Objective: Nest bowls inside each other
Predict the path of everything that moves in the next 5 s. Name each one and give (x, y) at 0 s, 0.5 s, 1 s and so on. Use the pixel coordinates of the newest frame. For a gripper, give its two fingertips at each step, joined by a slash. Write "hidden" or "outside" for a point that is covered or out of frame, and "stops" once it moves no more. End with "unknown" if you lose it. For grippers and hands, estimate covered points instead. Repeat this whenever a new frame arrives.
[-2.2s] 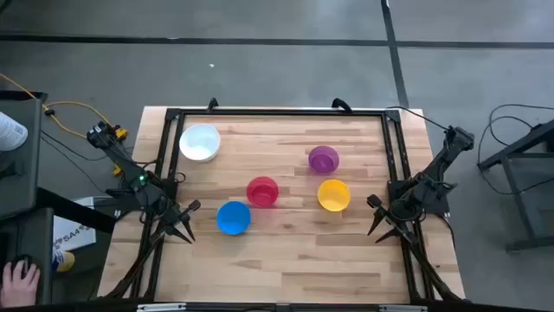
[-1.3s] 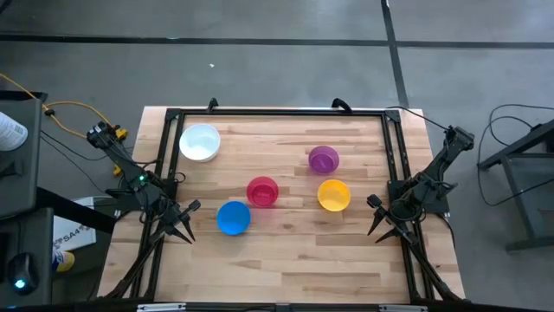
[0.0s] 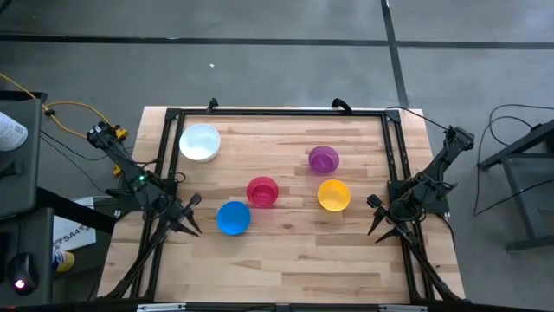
robot's left gripper: (202, 234)/(199, 237) (210, 219)/(209, 222) (212, 211)/(211, 214) (225, 214)/(225, 217) (234, 210)/(234, 213) (232, 202)/(233, 204) (230, 219)/(230, 222) (228, 234)/(228, 237) (226, 232)/(225, 238) stops

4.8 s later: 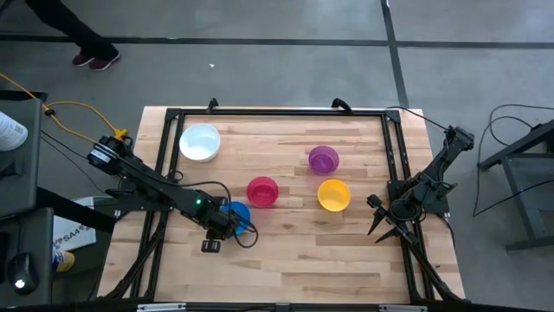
blue bowl: (234, 218) (233, 217) (228, 214) (220, 201) (210, 183) (200, 164) (198, 156) (199, 149) (199, 143) stops
robot's left gripper: (224, 228)/(223, 234) (224, 229)/(223, 234) (224, 231)/(224, 231) (222, 228)/(222, 228) (211, 204)/(211, 204) (200, 180)/(200, 180) (198, 166)/(198, 166) (202, 157)/(202, 157) (203, 154)/(203, 154) (205, 156)/(205, 156) (206, 153)/(207, 156)

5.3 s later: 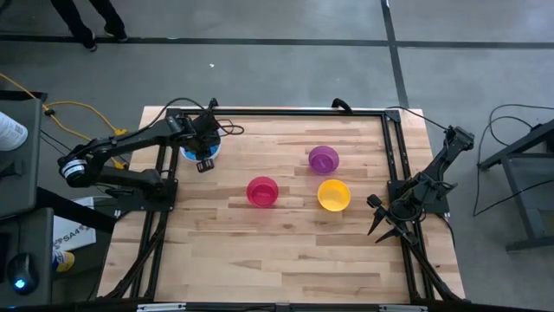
translucent pink bowl: (262, 192) (262, 192) (262, 192) (263, 192) (263, 192) (264, 192) (264, 193) (263, 195) (262, 197) (258, 193) (242, 176)
robot's left gripper: (208, 149)/(209, 151) (228, 165)/(229, 168) (252, 184)/(252, 187) (256, 179)/(257, 182) (249, 176)/(253, 183) (250, 178)/(254, 186) (254, 181)/(257, 188) (254, 181)/(257, 188) (255, 184)/(256, 185) (254, 181)/(254, 182) (236, 160)/(236, 160)

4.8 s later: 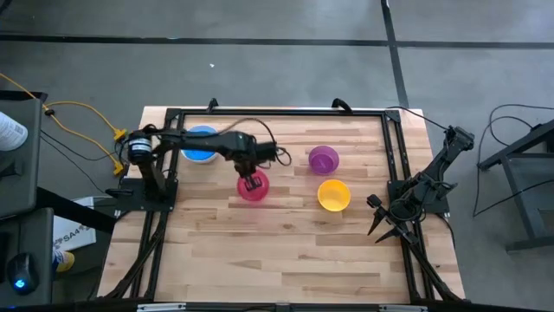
translucent pink bowl: (253, 185) (225, 162) (210, 149) (206, 145) (202, 142) (199, 143) (197, 140) (200, 142) stops
robot's left gripper: (246, 170)/(246, 170) (217, 148)/(217, 148) (201, 138)/(201, 138) (190, 136)/(190, 136) (191, 134)/(191, 134) (184, 139)/(184, 139) (183, 138)/(183, 138) (185, 139)/(185, 139) (189, 143)/(189, 143) stops

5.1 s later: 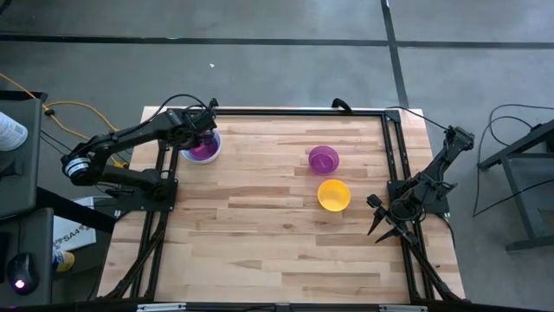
blue bowl: (201, 143) (201, 143) (201, 143) (201, 143) (202, 145) (203, 146) (204, 147) (205, 147) (207, 149) stops
translucent pink bowl: (202, 145) (203, 145) (203, 145) (203, 145) (204, 146) (206, 147) (207, 147) (205, 149) (208, 151) (210, 153) (212, 153)
white bowl: (201, 145) (201, 145) (201, 145) (201, 145) (202, 146) (203, 147) (204, 147) (205, 148) (207, 150) stops
robot's left gripper: (188, 143)/(190, 143) (186, 144)/(189, 144) (187, 145)/(190, 145) (187, 145)/(190, 145) (188, 146)/(189, 146) (190, 147)/(190, 147) (191, 147)/(191, 147) (190, 148)/(193, 148) (191, 148)/(192, 148) (196, 154)/(196, 154) (194, 154)/(200, 154)

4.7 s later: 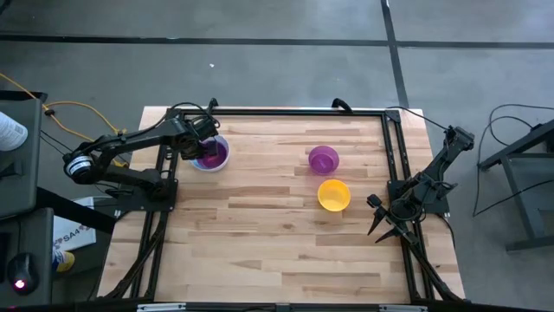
robot's left gripper: (195, 156)/(197, 155) (197, 152)/(203, 151) (199, 146)/(205, 145) (222, 138)/(228, 140) (238, 147)/(241, 152) (246, 154)/(248, 160) (248, 163)/(250, 170) (254, 184)/(254, 191) (257, 194)/(257, 201) (255, 194)/(256, 201) (248, 200)/(247, 208)
robot's right gripper: (376, 242)/(369, 236) (376, 242)/(369, 236) (376, 242)/(369, 236) (376, 242)/(369, 236) (376, 242)/(369, 236) (376, 243)/(369, 236) (376, 242)/(369, 236) (376, 242)/(369, 236) (376, 243)/(369, 236) (360, 207)/(357, 200) (349, 191)/(348, 183)

